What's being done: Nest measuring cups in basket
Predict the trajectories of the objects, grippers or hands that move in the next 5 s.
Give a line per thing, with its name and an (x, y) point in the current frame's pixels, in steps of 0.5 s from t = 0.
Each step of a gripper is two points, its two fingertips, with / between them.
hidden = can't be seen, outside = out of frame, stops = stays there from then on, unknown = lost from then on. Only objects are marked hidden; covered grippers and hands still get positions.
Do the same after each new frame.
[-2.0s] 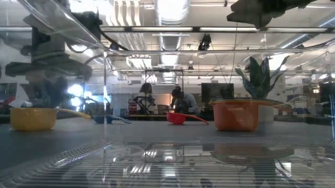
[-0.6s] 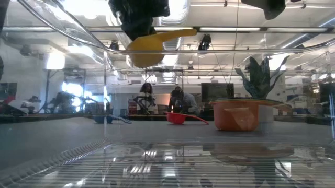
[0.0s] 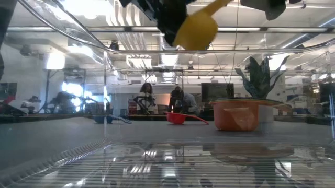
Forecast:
yellow measuring cup: (199, 28) (240, 70) (241, 86) (238, 93) (236, 94) (233, 97) (237, 103) (239, 107) stops
robot's left gripper: (202, 44)/(202, 44) (238, 76)/(238, 76) (236, 92)/(236, 92) (232, 98)/(232, 98) (229, 100)/(229, 100) (223, 103)/(223, 102) (224, 92)/(225, 89) (219, 82)/(219, 78) (188, 72)/(188, 69) (169, 83)/(169, 82) (134, 92)/(133, 91)
robot's right gripper: outside/(241, 2) outside outside outside outside outside outside outside outside outside outside/(242, 1)

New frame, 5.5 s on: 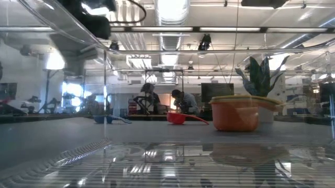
teal measuring cup: hidden hidden hidden hidden hidden (2, 62) (6, 43) (17, 53) (52, 41) (102, 20) (144, 11)
robot's left gripper: (78, 76)/(73, 72) outside outside outside outside outside outside outside (68, 58)/(68, 58) (108, 40)/(108, 40) (148, 21)/(148, 21)
robot's right gripper: outside/(241, 4) outside/(241, 6) outside/(234, 6) outside/(234, 6) outside/(234, 6) outside/(234, 6) (231, 4)/(232, 11) (231, 5)/(231, 12) (231, 4)/(231, 11) (232, 3)/(231, 11) outside

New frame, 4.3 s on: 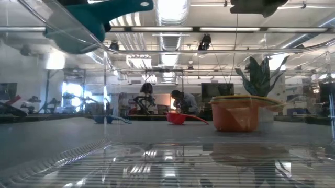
teal measuring cup: (84, 25) (129, 14) (166, 7) (211, 44) (231, 68) (235, 82) (239, 97) (240, 102) stops
red measuring cup: (180, 118) (180, 118) (180, 118) (180, 118) (180, 118) (180, 118) (180, 118) (180, 118) (178, 117) (174, 117) (180, 106)
robot's left gripper: (91, 45)/(91, 45) (134, 27)/(134, 27) (169, 18)/(169, 18) (211, 47)/(211, 47) (225, 85)/(225, 85) (220, 89)/(222, 86) (185, 72)/(185, 70) (167, 88)/(167, 89) (171, 104)/(170, 105) (166, 124)/(163, 126) (169, 111)/(169, 111)
robot's right gripper: (231, 4)/(231, 11) outside/(232, 7) outside outside outside outside outside outside outside outside outside

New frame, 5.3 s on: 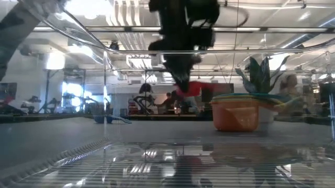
red measuring cup: (192, 89) (225, 66) (239, 65) (237, 98) stops
blue measuring cup: (107, 120) (107, 120) (107, 120) (107, 120) (107, 120) (107, 120) (107, 120) (107, 120) (107, 120) (110, 113) (131, 82)
robot's left gripper: (184, 92)/(184, 92) (220, 67)/(220, 67) (231, 68)/(231, 68) (234, 78)/(231, 79) (186, 66)/(183, 65) (154, 45)/(152, 44) (112, 79)/(111, 79) (93, 103)/(93, 104) (102, 111)/(101, 114) (104, 122)/(104, 123) (129, 84)/(129, 84)

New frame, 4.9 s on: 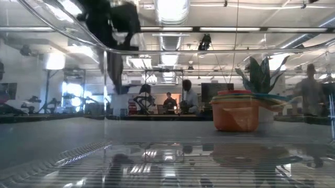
blue measuring cup: (125, 89) (152, 55) (166, 64) (169, 66) (170, 66) (171, 66) (188, 105) (198, 121) stops
robot's left gripper: (123, 93)/(123, 93) (151, 59)/(151, 59) (164, 71)/(164, 71) (170, 68)/(170, 68) (170, 67)/(170, 67) (170, 68)/(170, 68) (167, 64)/(169, 65) (164, 64)/(165, 65) (159, 39)/(159, 36) (142, 33)/(142, 29) (139, 37)/(138, 33)
robot's right gripper: outside (219, 11)/(222, 15) (193, 41)/(195, 47) (180, 64)/(187, 64) (180, 63)/(182, 64) (182, 65)/(184, 66) (189, 64)/(189, 64) (209, 73)/(209, 73) (221, 92)/(219, 91) (227, 116)/(222, 114) (221, 121)/(214, 116)

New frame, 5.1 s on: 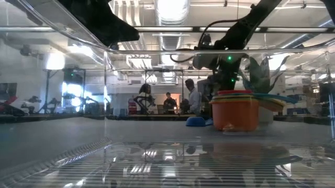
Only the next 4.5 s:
blue measuring cup: (199, 122) (195, 120) (191, 118) (187, 116) (182, 113) (180, 114) (178, 118) (179, 120) stops
robot's left gripper: (139, 38)/(138, 35) (139, 41)/(137, 38) (138, 43)/(137, 40) stops
robot's right gripper: (221, 122)/(214, 118) (218, 123)/(210, 118) (216, 123)/(209, 119) (214, 120)/(214, 120) (200, 96)/(200, 96) (199, 91)/(199, 91) (204, 104)/(204, 104) (207, 109)/(207, 109) (203, 104)/(203, 104) (204, 105)/(203, 105)

